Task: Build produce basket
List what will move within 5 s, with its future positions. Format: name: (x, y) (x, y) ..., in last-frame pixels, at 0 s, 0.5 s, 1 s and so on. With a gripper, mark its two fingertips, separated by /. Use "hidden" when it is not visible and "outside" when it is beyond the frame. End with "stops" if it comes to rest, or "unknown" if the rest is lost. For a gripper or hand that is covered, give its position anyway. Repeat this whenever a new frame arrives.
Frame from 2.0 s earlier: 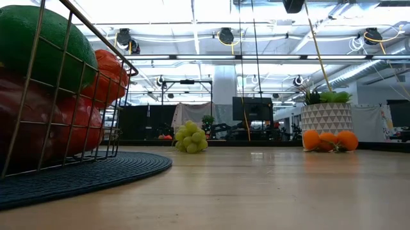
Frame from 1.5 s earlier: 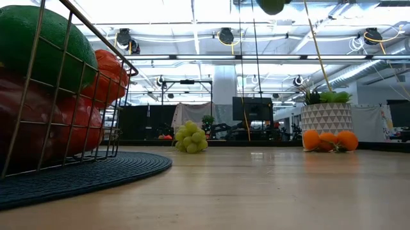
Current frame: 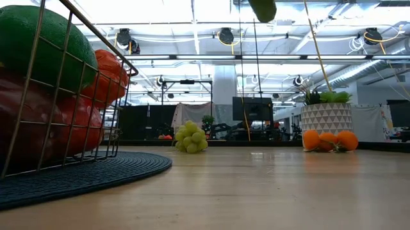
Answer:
green cucumber: (262, 4) (272, 4) (283, 1) (276, 1) hidden hidden (85, 13) (83, 35) (82, 45) stops
robot's left gripper: outside outside outside outside outside (109, 4)/outside (110, 1)/outside (110, 1)/outside outside outside (114, 4)/outside
robot's right gripper: outside outside outside outside outside outside outside outside outside (255, 57)/(262, 74) (313, 133)/(330, 142)

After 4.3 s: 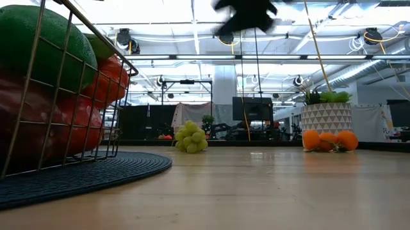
cluster of oranges: (330, 141) (330, 141) (330, 141) (325, 141) (316, 141) (281, 104) (258, 40) (263, 24) (267, 19) (266, 8) (257, 1)
robot's left gripper: outside (112, 1)/outside (116, 6)/outside (116, 6)/outside (116, 6)/outside (116, 6)/outside (118, 2)/outside (125, 4)/outside (136, 1)/outside outside outside
robot's right gripper: (214, 11)/(217, 35) (297, 112)/(311, 124) (323, 143)/(341, 148) (326, 148)/(343, 150) (335, 150)/(336, 150) (294, 118)/(294, 118) (265, 59)/(265, 59) (268, 39)/(268, 39) (271, 34)/(271, 33) (268, 25)/(268, 25) (263, 18)/(263, 18)

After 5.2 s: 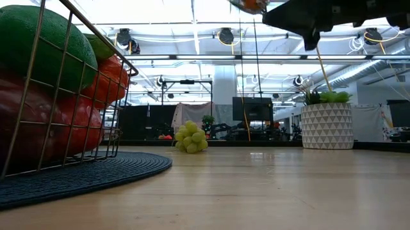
cluster of oranges: (251, 1) hidden hidden hidden hidden hidden hidden (76, 13) (9, 9) hidden hidden
robot's left gripper: outside outside outside outside outside outside outside (60, 23)/(58, 21) outside (3, 40)/outside outside
robot's right gripper: (262, 20)/(262, 21) (253, 8)/(253, 9) outside outside outside outside (284, 0)/(274, 31) outside/(278, 23) outside/(275, 25) outside/(275, 25) (285, 4)/(276, 29)

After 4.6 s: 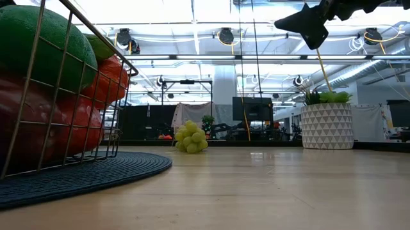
robot's left gripper: (5, 42)/outside (14, 23)/outside (61, 62)/(45, 54) (59, 62)/(58, 62) (54, 7)/(53, 7) outside (54, 14)/(34, 3) (101, 17)/(100, 16) (100, 23)/(100, 21) (109, 17)/(109, 15) (118, 12)/(118, 10)
robot's right gripper: outside/(275, 25) (283, 13)/(276, 36) (282, 19)/(277, 41) (283, 19)/(277, 40) (283, 19)/(277, 40) (283, 19)/(276, 40) (276, 25)/(274, 45) (218, 71)/(226, 81) (183, 95)/(191, 106) (185, 119)/(195, 128) (181, 132)/(192, 139)

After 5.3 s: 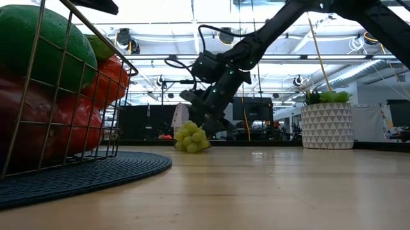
bunch of green grapes: (192, 138) (195, 138) (197, 138) (196, 138) (195, 138) (196, 138) (197, 138) (197, 137) (194, 137) (194, 137) (197, 131)
robot's right gripper: (187, 137)/(196, 142) (193, 143)/(195, 144) (187, 101)/(187, 101) (194, 128)/(198, 129) (186, 125)/(193, 128) (181, 131)/(189, 136) (181, 130)/(184, 132) (183, 129)/(183, 130) (184, 130)/(184, 130) (179, 132)/(179, 133) (180, 137)/(180, 137)

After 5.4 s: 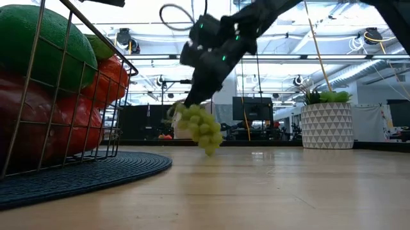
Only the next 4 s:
bunch of green grapes: (199, 126) (214, 46) (244, 27) (247, 32) (242, 32) (238, 43) (224, 52) (207, 42) (195, 31)
robot's left gripper: (126, 4)/(127, 1) outside outside outside (228, 16)/(231, 8) (232, 8)/(233, 7) (212, 0)/(212, 0) outside outside
robot's right gripper: (184, 109)/(184, 109) (208, 32)/(208, 32) (242, 4)/(242, 5) (243, 10)/(243, 11) (238, 10)/(238, 11) (238, 12)/(238, 13) outside/(262, 11) (278, 2)/(272, 14) (278, 3)/(272, 14)

